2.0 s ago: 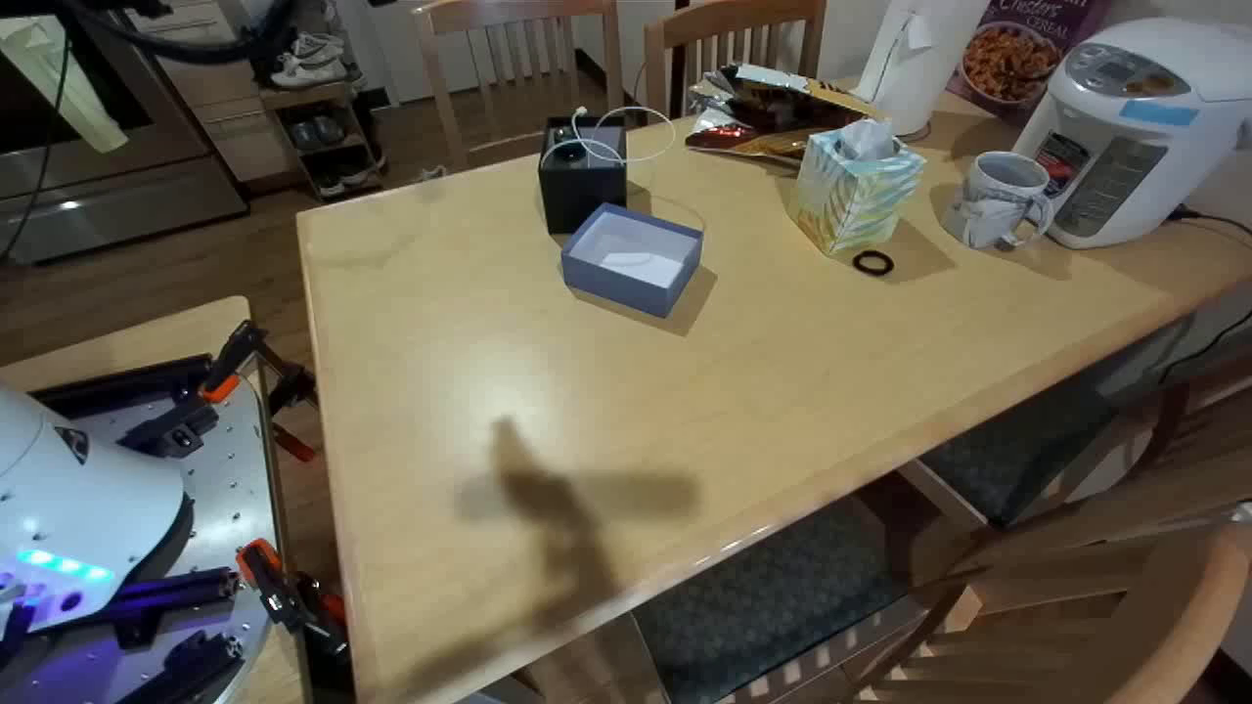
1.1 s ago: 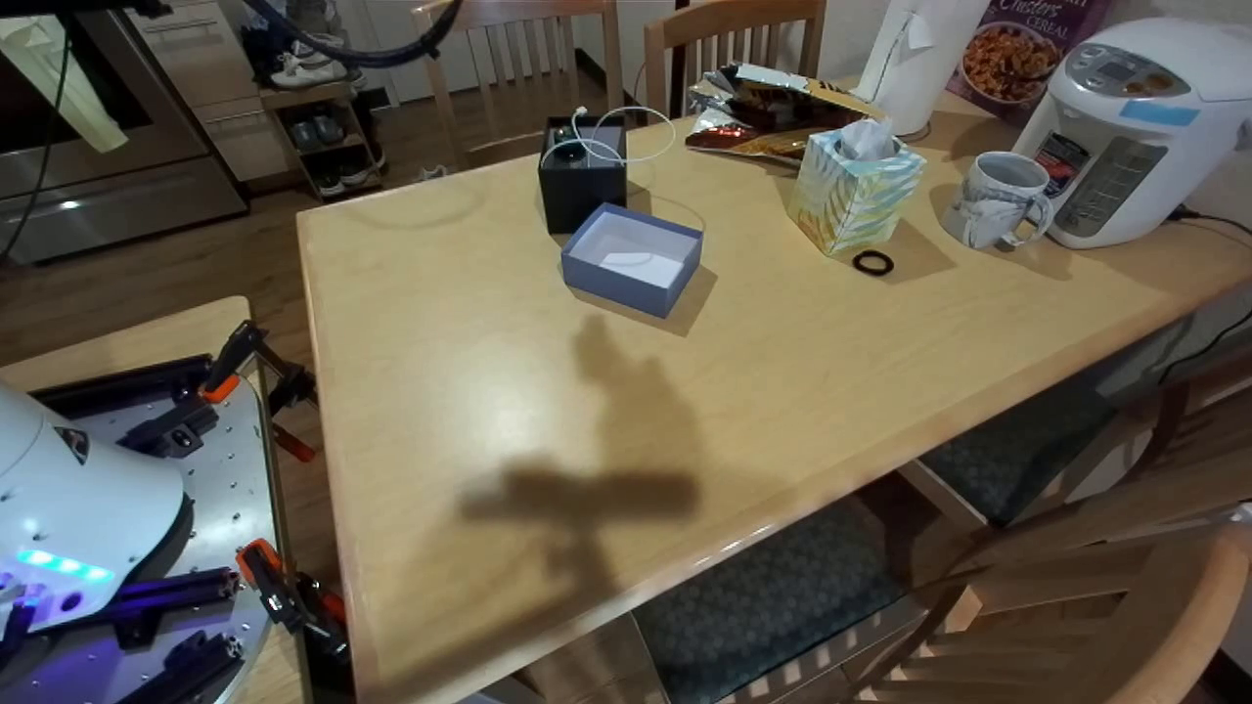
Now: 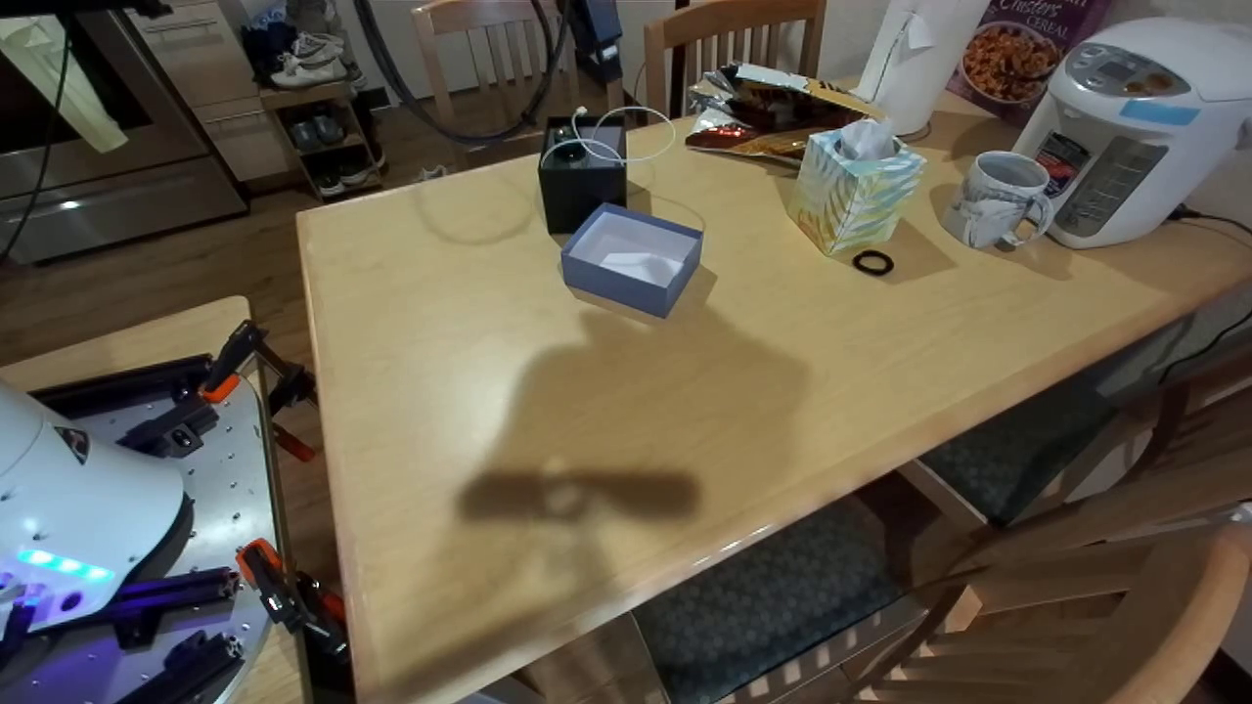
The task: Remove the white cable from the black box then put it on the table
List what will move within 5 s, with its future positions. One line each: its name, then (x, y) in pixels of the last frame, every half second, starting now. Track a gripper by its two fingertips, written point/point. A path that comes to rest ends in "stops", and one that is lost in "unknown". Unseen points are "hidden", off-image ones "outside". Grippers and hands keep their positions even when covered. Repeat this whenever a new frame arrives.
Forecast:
white charging cable: (604, 141) (604, 141) (604, 141) (604, 141) (604, 141) (604, 142) (600, 139) (590, 118) (597, 77) (623, 49) (631, 103)
gripper: (613, 79)/(590, 56) (576, 119)/(578, 84) (565, 144)/(585, 106) (571, 160)/(597, 122) (572, 172)/(591, 142) (575, 176)/(581, 167) (579, 151)/(580, 151) (562, 85)/(562, 84) outside outside outside

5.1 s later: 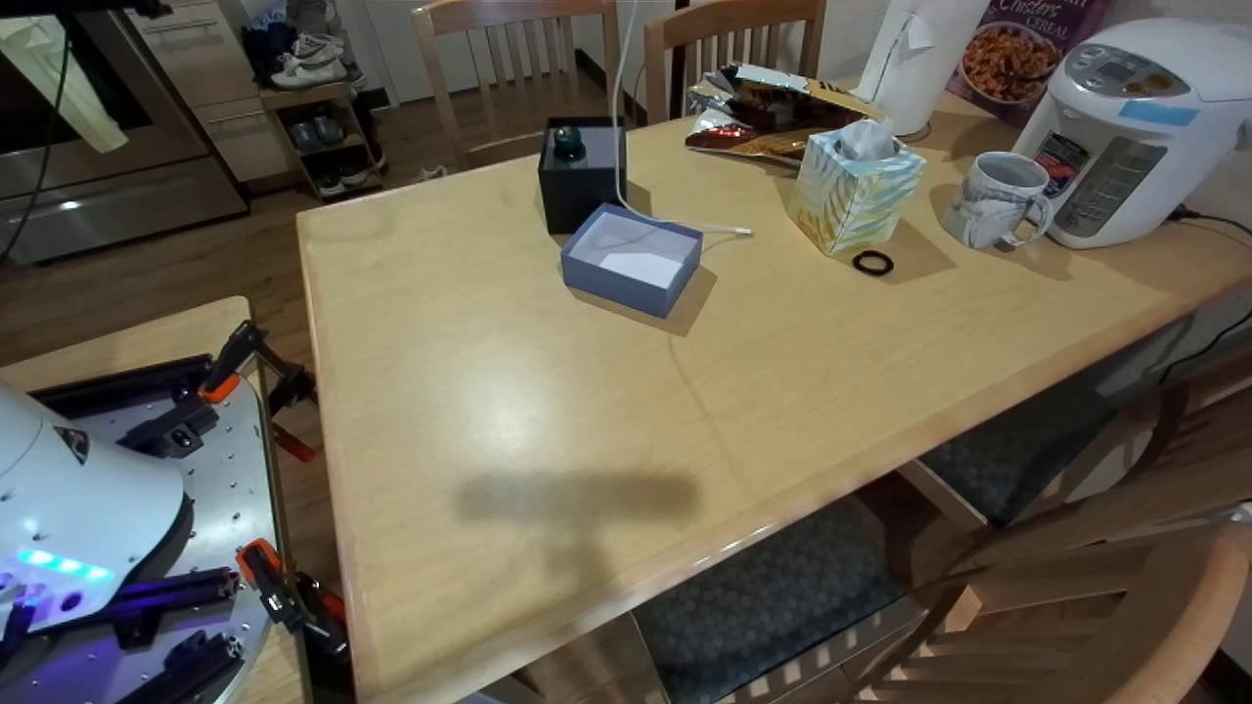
white charging cable: (630, 127) (667, 210) (524, 303) (495, 273) (503, 289) (513, 316) (518, 334) (516, 339) (523, 345) (538, 353) (539, 361)
gripper: outside outside outside (464, 18)/(465, 17) (457, 76)/(458, 75) (477, 160)/(478, 159) (483, 234)/(485, 233) (468, 243)/(469, 243) (481, 276)/(482, 275) (548, 294)/(549, 294) (543, 329)/(543, 328)

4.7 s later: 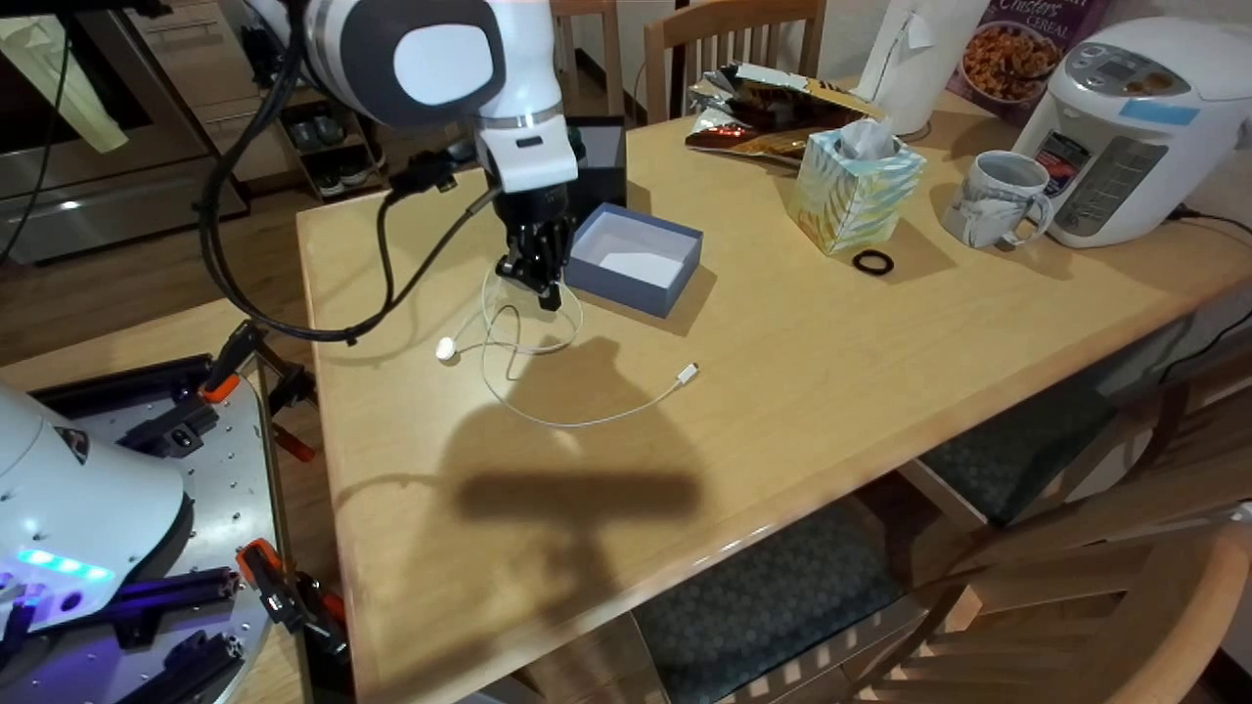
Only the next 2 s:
gripper: (551, 308)/(552, 308) (541, 329)/(541, 329) (549, 320)/(564, 301) (561, 315)/(593, 272) (569, 226)/(601, 167)

